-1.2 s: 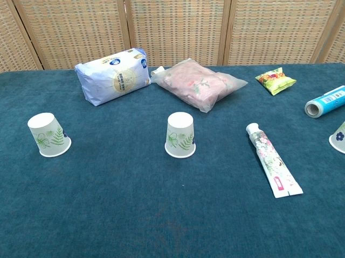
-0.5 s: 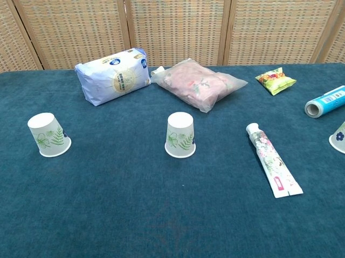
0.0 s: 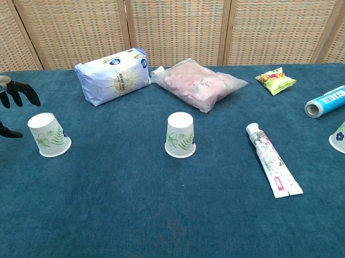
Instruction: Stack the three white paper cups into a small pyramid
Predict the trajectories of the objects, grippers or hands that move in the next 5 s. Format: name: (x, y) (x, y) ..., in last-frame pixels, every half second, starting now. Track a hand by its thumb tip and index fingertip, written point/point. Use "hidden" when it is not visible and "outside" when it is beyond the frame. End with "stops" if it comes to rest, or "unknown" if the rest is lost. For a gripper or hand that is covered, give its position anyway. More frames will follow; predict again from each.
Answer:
white paper cup with green leaves: (50, 135) (50, 136) (69, 123) (111, 128) (138, 136) (146, 134) stops
left robot hand: (23, 136)/(39, 105) (40, 141)/(50, 115) (61, 130)/(69, 103) (104, 134)/(112, 108) (134, 142)/(142, 116) (145, 141)/(152, 114) (141, 139)/(153, 98) (117, 131)/(134, 72) (6, 95)/(16, 21) outside outside
right robot hand: outside outside outside outside outside outside outside outside outside (344, 121)/(331, 68) (344, 134)/(330, 93)

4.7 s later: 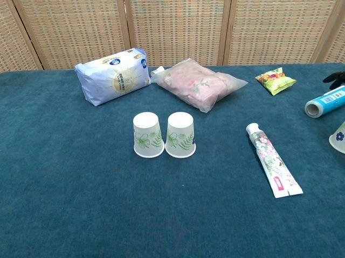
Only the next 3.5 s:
white paper cup with blue flowers: (343, 135) (343, 135) (341, 126) (294, 89) (211, 76) (185, 95) (173, 100) (170, 103)
right robot hand: (344, 132)/(323, 81) (344, 136)/(335, 104) (344, 126)/(340, 107) (299, 91)/(287, 73) (214, 78)/(200, 60) (185, 99)/(171, 81) (171, 104)/(158, 86) (172, 106)/(151, 81)

